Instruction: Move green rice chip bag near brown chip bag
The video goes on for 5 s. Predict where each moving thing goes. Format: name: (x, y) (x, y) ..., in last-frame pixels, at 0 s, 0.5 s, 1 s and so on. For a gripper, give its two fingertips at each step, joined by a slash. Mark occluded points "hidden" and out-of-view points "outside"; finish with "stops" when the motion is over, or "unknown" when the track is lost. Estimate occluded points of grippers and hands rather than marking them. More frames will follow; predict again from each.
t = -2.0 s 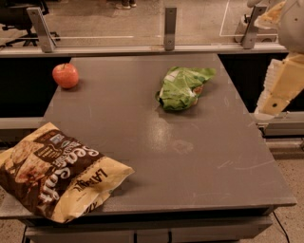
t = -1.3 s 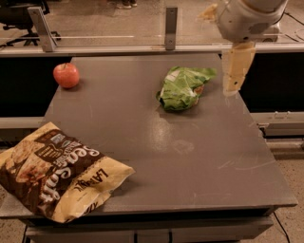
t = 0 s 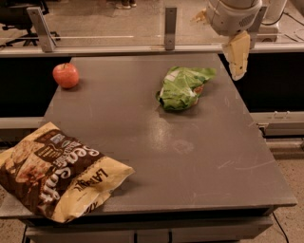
green rice chip bag: (183, 87) (183, 87) (183, 87) (183, 87) (183, 87) (183, 87) (184, 88) (185, 88) (185, 88) (180, 80) (174, 72)
robot gripper: (191, 21)/(236, 78) (182, 36)/(234, 79) (174, 51)/(232, 81) (168, 62)/(226, 87) (159, 69)/(216, 92) (152, 81)/(206, 98) (157, 89)/(201, 101) (161, 91)/(198, 101) (165, 93)/(196, 101) (160, 84)/(190, 92) (155, 76)/(185, 82)

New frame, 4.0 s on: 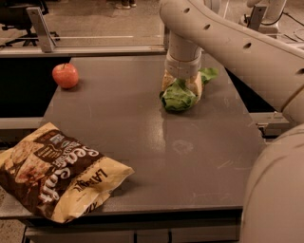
green rice chip bag: (185, 88) (180, 80) (174, 72) (169, 69) (163, 77) (151, 86) (120, 96) (95, 109) (95, 121) stops
robot gripper: (165, 93)/(196, 101) (160, 84)/(190, 92) (155, 76)/(185, 82) (150, 74)/(180, 78) (145, 84)/(177, 82) (136, 97)/(167, 88) (109, 112)/(142, 94) (86, 125)/(119, 102) (87, 136)/(118, 112) stops

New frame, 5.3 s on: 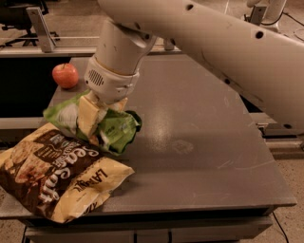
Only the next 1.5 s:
green rice chip bag: (94, 123) (99, 127) stops
robot gripper: (85, 138)/(119, 112) (68, 137)/(126, 113) (65, 129)/(139, 105) (101, 96)/(177, 82)

